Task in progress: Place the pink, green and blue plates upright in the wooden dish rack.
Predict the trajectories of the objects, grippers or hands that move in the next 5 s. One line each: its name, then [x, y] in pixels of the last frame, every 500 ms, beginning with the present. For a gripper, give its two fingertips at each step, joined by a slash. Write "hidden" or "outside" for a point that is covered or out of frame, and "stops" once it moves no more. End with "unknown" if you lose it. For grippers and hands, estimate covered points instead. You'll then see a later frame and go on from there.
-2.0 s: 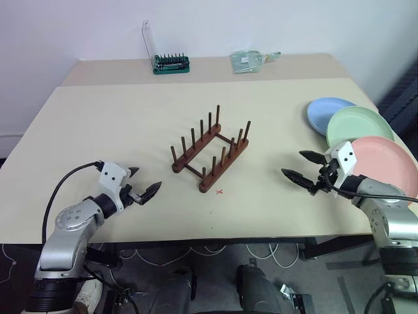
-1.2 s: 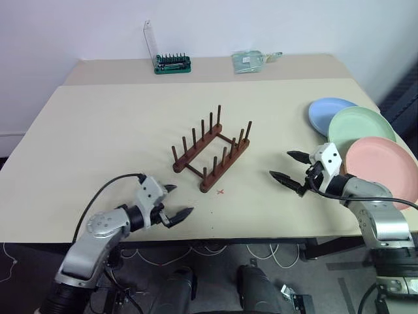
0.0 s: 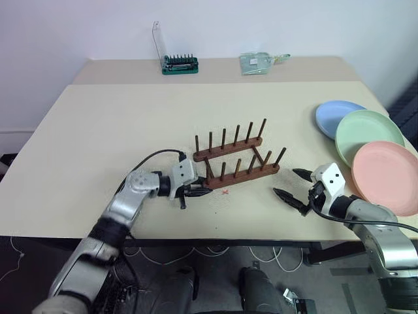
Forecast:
wooden dish rack: [237, 158] [241, 155] [243, 155] [242, 152] [241, 146] [244, 146] stops
pink plate: [389, 178] [389, 178] [389, 178] [385, 177] [381, 174] [387, 177] [388, 178] [378, 165] [312, 85] [296, 83] [290, 112]
green plate: [369, 139] [369, 139] [369, 139] [365, 138] [360, 136] [366, 137] [366, 138] [366, 141] [368, 148] stops
blue plate: [344, 122] [344, 122] [344, 122] [340, 121] [336, 120] [341, 121] stops
left gripper: [208, 180]/[213, 190] [212, 181]/[216, 188] [215, 187]/[216, 192] [216, 183]/[217, 185] [210, 172]/[211, 174] [223, 193]/[223, 195] [233, 196]/[234, 198] [233, 196]/[234, 198] [236, 191]/[237, 194] [231, 189]/[232, 191] [229, 188]/[230, 190]
right gripper: [292, 170]/[273, 188] [285, 171]/[271, 184] [275, 173]/[270, 179] [268, 171]/[266, 173] [279, 166]/[272, 172] [340, 166]/[315, 185] [363, 188]/[346, 198] [355, 175]/[351, 179] [307, 107]/[302, 110] [300, 88]/[296, 90] [296, 107]/[292, 108]

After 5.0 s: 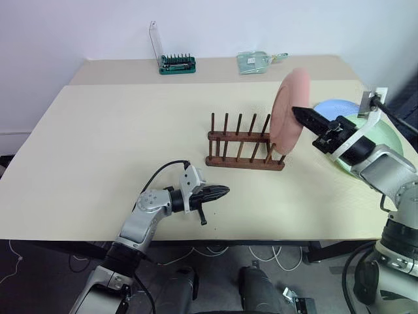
pink plate: [290, 112] [289, 126] [280, 124] [282, 124] [282, 124] [282, 124] [288, 125] [298, 127] [301, 128] [297, 126] [297, 126]
green plate: [366, 148] [369, 150] [361, 141] [361, 145] [388, 49] [279, 72] [249, 106] [248, 122] stops
blue plate: [342, 120] [345, 122] [339, 118] [347, 114] [344, 119] [343, 120] [343, 120] [343, 120] [346, 121] [342, 118] [372, 115]
right gripper: [296, 107]/[292, 108] [327, 92]/[321, 92] [353, 157]/[334, 169] [342, 160]/[338, 163] [367, 68]/[361, 70] [278, 76]/[273, 77] [253, 91]/[247, 92] [255, 89]/[246, 90] [405, 59]/[364, 66] [340, 130]/[326, 139] [342, 131]/[337, 135]

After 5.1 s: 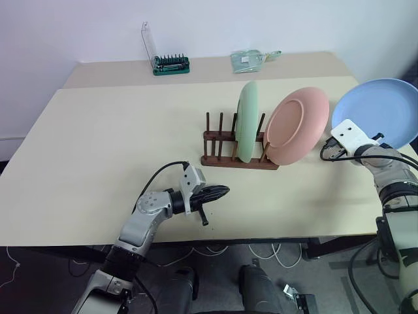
blue plate: [378, 114] [369, 122] [368, 125] [377, 125] [391, 99] [398, 39] [351, 13] [210, 63] [205, 86] [210, 99] [215, 109]
left gripper: [229, 188]/[230, 190] [232, 189]/[233, 191] [235, 189]/[236, 192] [233, 189]/[234, 191] [232, 188]/[232, 191] [233, 188]/[233, 191] [231, 187]/[231, 190] [212, 180]/[212, 183] [197, 172]/[198, 175] [198, 169]/[199, 172] [201, 172]/[202, 174]
right gripper: [342, 132]/[339, 134] [361, 126]/[358, 135] [366, 125]/[360, 138] [358, 134]/[352, 140] [362, 111]/[358, 114] [369, 50]/[364, 54] [318, 10]/[313, 10] [216, 51]/[211, 52] [210, 64]/[206, 65] [221, 68]/[216, 69] [261, 57]/[253, 61]

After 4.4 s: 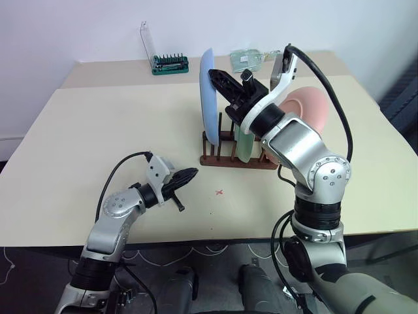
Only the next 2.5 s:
pink plate: [297, 126] [300, 127] [302, 128] [301, 127] [291, 125] [286, 124]
blue plate: [209, 97] [214, 107] [218, 117] [218, 121] stops
left gripper: [198, 169]/[199, 171] [201, 171]/[202, 174] [204, 174]/[205, 176] [215, 177]/[216, 179] [215, 184]/[216, 186] [175, 167]/[177, 169]
right gripper: [213, 70]/[208, 71] [253, 59]/[246, 63] [293, 49]/[283, 55] [335, 98]/[330, 102] [322, 119]/[320, 122] [330, 136]/[328, 139]

